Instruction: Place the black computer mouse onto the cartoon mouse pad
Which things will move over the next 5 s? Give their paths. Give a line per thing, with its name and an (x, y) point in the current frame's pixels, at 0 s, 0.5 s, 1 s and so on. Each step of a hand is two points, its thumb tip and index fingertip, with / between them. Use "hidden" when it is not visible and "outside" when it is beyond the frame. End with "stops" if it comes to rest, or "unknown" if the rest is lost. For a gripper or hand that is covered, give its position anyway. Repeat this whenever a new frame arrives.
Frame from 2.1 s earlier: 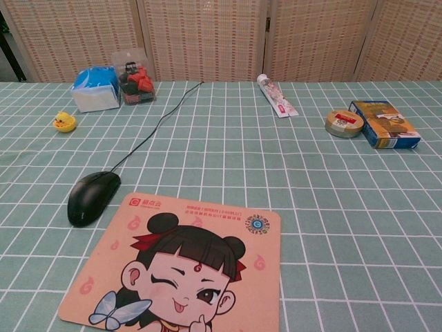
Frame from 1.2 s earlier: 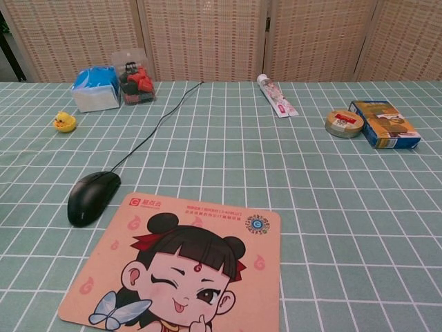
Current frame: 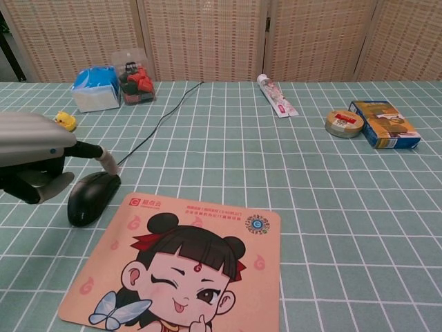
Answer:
black computer mouse: (93, 198) (93, 198) (93, 198) (89, 196) (76, 189) (64, 184) (64, 184) (64, 184) (64, 184) (64, 184) (68, 184)
silver five-fingered robot hand: (72, 176)/(115, 172) (100, 190)/(135, 188) (93, 185)/(124, 183) (86, 184)/(114, 181) (74, 178)/(100, 176) (60, 170)/(88, 167) (46, 153)/(78, 150) (0, 169)/(22, 160) (0, 182)/(18, 174) (0, 191)/(25, 184) (6, 196)/(39, 192)

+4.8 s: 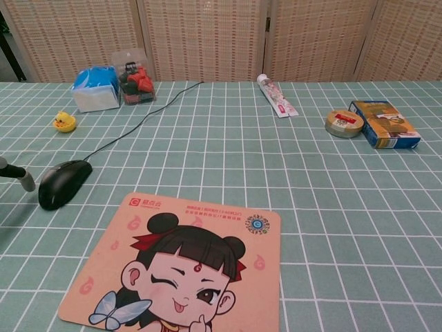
black computer mouse: (64, 184) (75, 184) (88, 183) stops
silver five-fingered robot hand: (0, 196)/(31, 190) (15, 196)/(52, 192) (35, 190)/(74, 185) (52, 155)/(94, 126) (66, 153)/(123, 118) (62, 170)/(122, 145) (55, 181)/(118, 160) (51, 187)/(115, 165) (55, 191)/(116, 169) (64, 189)/(113, 172) (70, 188)/(112, 174)

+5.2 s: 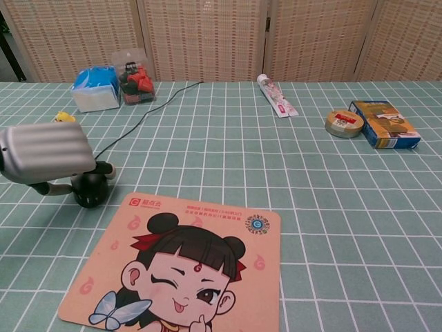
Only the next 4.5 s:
black computer mouse: (90, 183) (99, 184) (131, 209) (168, 234) (187, 239) (186, 249) (186, 253) stops
silver five-fingered robot hand: (72, 188)/(113, 175) (79, 191)/(122, 176) (107, 213)/(157, 200) (141, 237)/(196, 229) (160, 244)/(215, 239) (160, 256)/(214, 250) (151, 259)/(221, 249) (108, 208)/(179, 184) (19, 173)/(54, 153) outside

